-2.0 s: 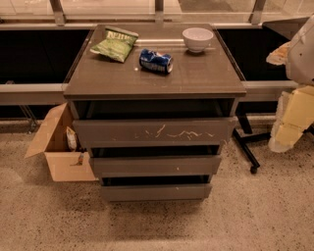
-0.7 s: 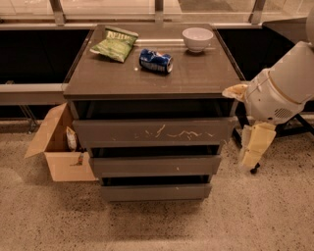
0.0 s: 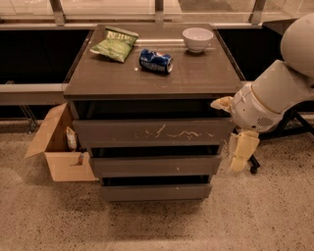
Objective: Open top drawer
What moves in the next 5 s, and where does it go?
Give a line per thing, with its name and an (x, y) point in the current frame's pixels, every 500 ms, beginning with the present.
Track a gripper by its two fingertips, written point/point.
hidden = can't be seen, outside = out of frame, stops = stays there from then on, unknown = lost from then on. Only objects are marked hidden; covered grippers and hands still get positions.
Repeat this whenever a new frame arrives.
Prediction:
scratched gray drawer: (155, 124) (155, 124) (155, 124) (155, 124) (155, 124) (155, 124) (155, 126) (155, 134) (155, 140) stops
robot gripper: (211, 105)/(233, 171) (197, 113)/(220, 170) (190, 115)/(213, 167) (186, 115)/(208, 162) (186, 112)/(205, 157) (186, 114)/(201, 154) (185, 120)/(194, 150) (186, 135)/(190, 144) (186, 146)/(190, 152) (186, 145)/(190, 151) (183, 135)/(194, 158)

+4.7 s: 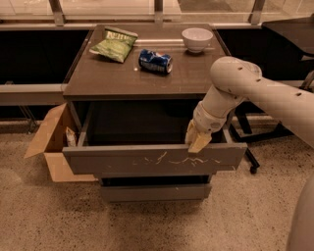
robot gripper: (186, 145)/(190, 151) (182, 130)/(196, 161) (179, 128)/(203, 174) (177, 138)/(207, 185) (177, 158)/(201, 193) (187, 167)/(196, 178) (192, 164)/(195, 167) (194, 157)/(197, 160) (191, 141)/(209, 166) (187, 126)/(220, 174) (184, 134)/(211, 177)

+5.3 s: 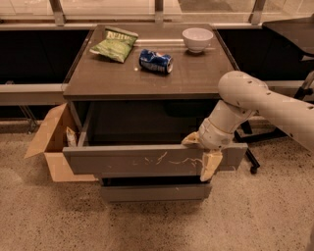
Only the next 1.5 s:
scratched gray drawer: (155, 139) (155, 144) (156, 150) (156, 151)
robot gripper: (182, 143)/(203, 180) (184, 150)/(196, 174) (186, 160)/(193, 172) (188, 162)/(194, 174)

